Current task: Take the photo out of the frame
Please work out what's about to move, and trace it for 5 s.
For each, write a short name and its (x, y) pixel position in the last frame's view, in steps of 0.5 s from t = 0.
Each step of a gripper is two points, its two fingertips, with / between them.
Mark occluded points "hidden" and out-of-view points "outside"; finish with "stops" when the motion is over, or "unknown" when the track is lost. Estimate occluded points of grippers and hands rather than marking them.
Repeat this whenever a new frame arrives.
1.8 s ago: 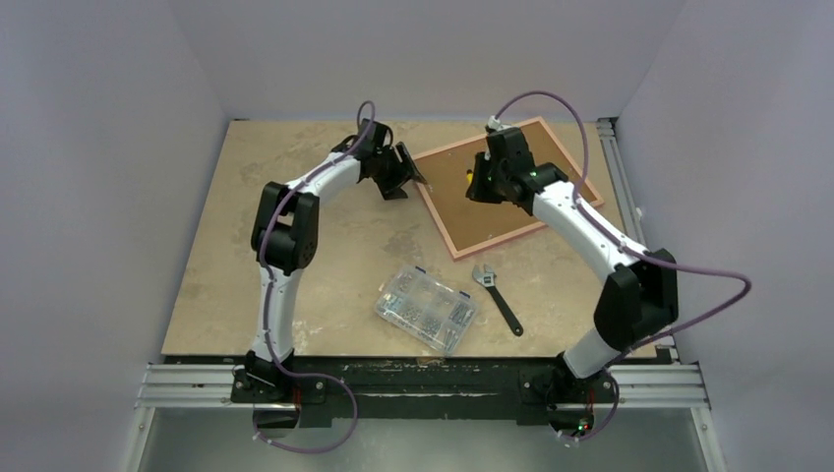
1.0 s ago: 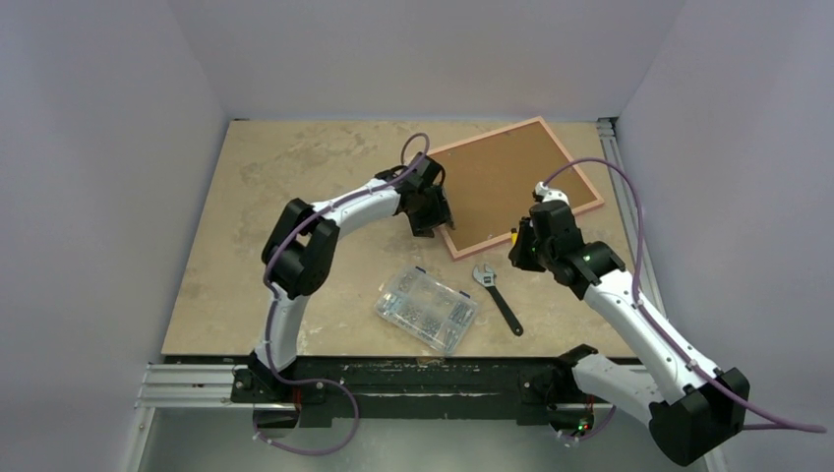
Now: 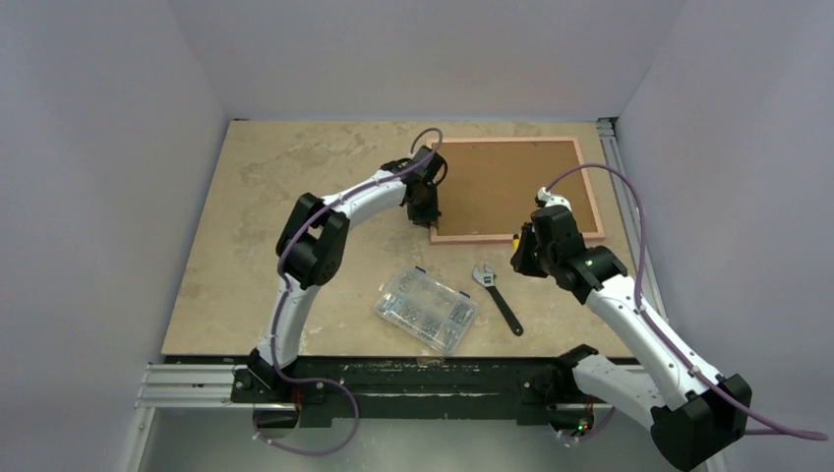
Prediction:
wooden picture frame: (515, 189) (491, 181) (518, 209) (522, 214) stops
yellow-handled screwdriver: (516, 241) (513, 244) (510, 247) (509, 248) (495, 248) (481, 244) (475, 244) (474, 250) (474, 246) stops
robot's left gripper: (432, 225)/(434, 225) (410, 202)/(412, 202) (428, 198)/(430, 199) (417, 188)/(436, 185) (464, 213)/(476, 193) (463, 232)/(478, 219) (476, 246)/(485, 237) stops
robot's right gripper: (515, 261)/(518, 261) (511, 262)/(514, 262) (508, 264)/(511, 265) (508, 264)/(511, 265) (494, 263)/(497, 263) (480, 261)/(483, 261) (471, 258)/(474, 258) (471, 263)/(486, 264) (472, 254)/(476, 254) (471, 249)/(480, 250) (471, 246)/(481, 247)

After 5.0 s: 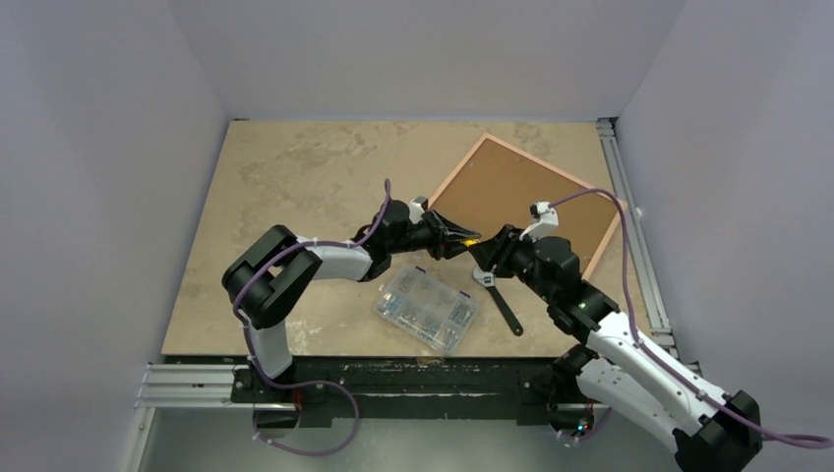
yellow-handled screwdriver: (470, 243) (483, 243) (517, 243) (520, 244) (522, 245) (502, 243) (482, 240) (467, 233) (456, 222) (452, 213) (458, 218)
robot's left gripper: (479, 243)/(479, 239) (477, 245)/(478, 236) (439, 245)/(452, 229) (437, 257)/(453, 242) (440, 238)/(454, 225) (441, 228)/(446, 223) (430, 211)/(432, 209) (429, 210)/(434, 207) stops
robot's right gripper: (471, 246)/(480, 247) (473, 245)/(476, 245) (519, 248)/(521, 248) (535, 249)/(538, 250) (526, 251)/(529, 252) (520, 248)/(523, 249) (485, 248)/(488, 249) (470, 234)/(473, 235) (459, 225)/(461, 225) (453, 211)/(456, 211) (467, 223)/(470, 223)

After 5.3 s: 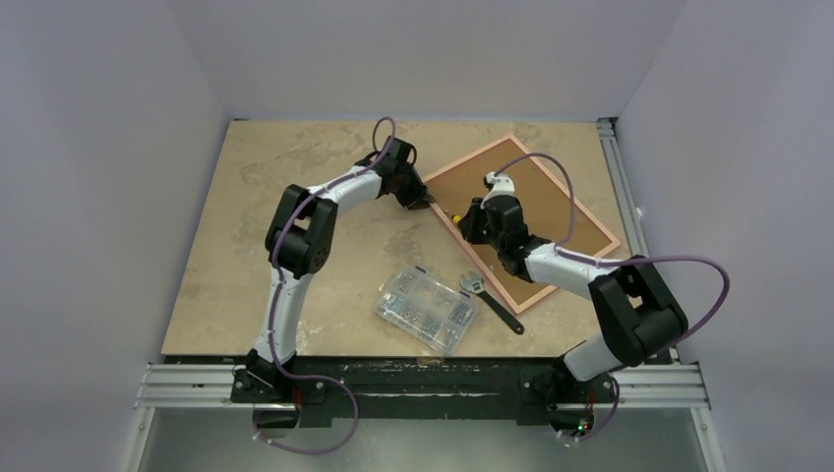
wooden picture frame: (519, 219) (518, 216) (518, 213) (517, 211) (515, 208) (513, 204) (512, 202) stops
yellow-handled screwdriver: (457, 220) (460, 211) (462, 201) (460, 202) (454, 201) (453, 190) (453, 186) (449, 187) (450, 186) (475, 190) (490, 220)
robot's left gripper: (431, 205)/(434, 202) (438, 202)/(438, 202) (430, 207)/(438, 201) (433, 171)/(441, 165) (430, 181)/(435, 177) (427, 189)/(432, 184) (421, 181)/(432, 172) (427, 173)/(434, 168) (436, 183)/(441, 178) (430, 191)/(442, 181) (448, 221)/(464, 213)
robot's right gripper: (461, 223)/(464, 223) (456, 205)/(459, 205) (465, 190)/(468, 190) (461, 210)/(464, 210) (457, 206)/(460, 206) (453, 192)/(455, 192) (458, 186)/(461, 187) (455, 196)/(458, 196) (450, 185)/(452, 185) (471, 178)/(474, 178) (501, 241)/(504, 241)

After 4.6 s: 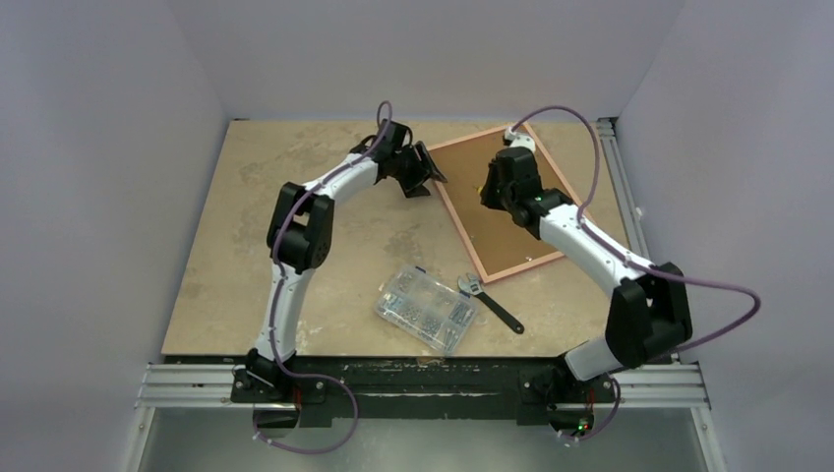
yellow-handled screwdriver: (482, 192) (493, 230) (483, 226) (477, 227) (474, 229) hidden (474, 228) (476, 229) (478, 231) (481, 233) hidden
robot's left gripper: (432, 193)/(446, 182) (448, 223)/(460, 217) (448, 216)/(453, 213) (452, 213)/(452, 213) (452, 213)/(452, 213) (452, 213)/(453, 213) (454, 218)/(459, 215) (455, 219)/(458, 217) (455, 220)/(458, 218) (455, 220)/(458, 218) (446, 229)/(464, 220)
robot's right gripper: (485, 193)/(488, 193) (499, 244)/(502, 244) (484, 224)/(487, 224) (479, 230)/(482, 229) (479, 234)/(482, 233) (496, 239)/(499, 239) (481, 226)/(485, 225) (477, 229)/(480, 229) (479, 232)/(482, 231) (486, 237)/(489, 236) (507, 236)/(510, 236)

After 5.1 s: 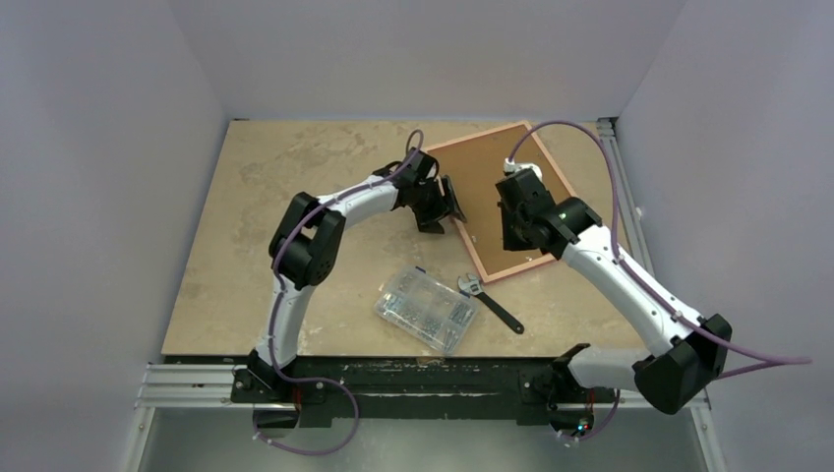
wooden picture frame: (508, 198) (508, 198) (511, 199) (522, 203) (537, 211) (522, 210) (514, 210) (513, 210) (513, 210) (513, 210) (520, 212)
yellow-handled screwdriver: hidden hidden (530, 251) (534, 255) (530, 259) hidden hidden (516, 254) (517, 258) (517, 261) (502, 253)
robot's left gripper: (447, 231)/(465, 222) (471, 255)/(484, 251) (475, 260)/(481, 258) (483, 260)/(489, 260) (473, 249)/(478, 251) (442, 226)/(446, 229) (429, 212)/(439, 219) (422, 222)/(442, 215) (443, 258)/(457, 243) (445, 254)/(452, 246) (442, 235)/(445, 232)
robot's right gripper: (510, 240)/(513, 240) (525, 249)/(528, 249) (535, 256)/(539, 256) (539, 259)/(543, 259) (534, 261)/(538, 261) (520, 263)/(523, 263) (515, 260)/(518, 260) (520, 257)/(523, 257) (521, 262)/(525, 262) (521, 263)/(524, 263) (501, 262)/(504, 262)

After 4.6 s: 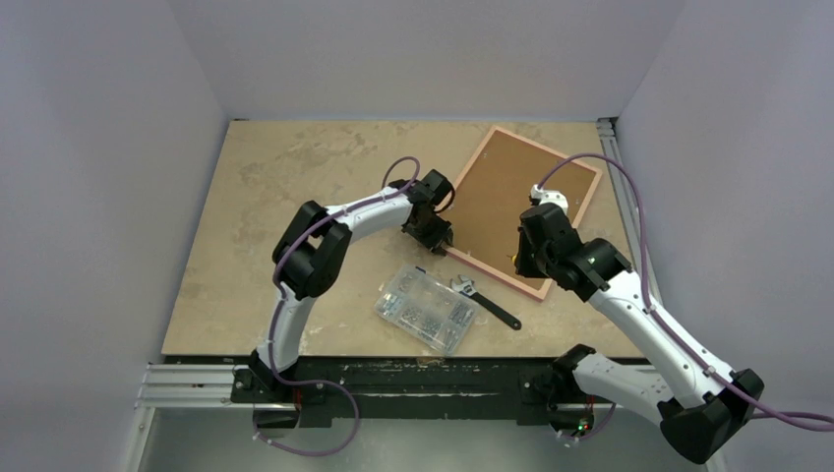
wooden picture frame: (513, 210) (522, 212) (531, 214) stops
yellow-handled screwdriver: (517, 261) (498, 250) (480, 240) (467, 232) (474, 239) (464, 223) (463, 205) (465, 220) hidden hidden (478, 222)
robot's left gripper: (445, 252)/(448, 248) (441, 231)/(444, 228) (442, 218)/(445, 216) (442, 212)/(445, 210) (441, 211)/(445, 208) (442, 211)/(445, 208) (442, 211)/(445, 208) (442, 211)/(445, 208) (442, 211)/(445, 208) (442, 211)/(445, 208) (436, 212)/(451, 201)
robot's right gripper: (520, 261)/(523, 262) (495, 261)/(498, 261) (475, 241)/(478, 241) (470, 230)/(473, 230) (478, 241)/(482, 241) (465, 228)/(468, 228) (469, 212)/(472, 212) (469, 232)/(472, 232) (465, 227)/(468, 227) (470, 220)/(473, 220) (480, 217)/(484, 217)

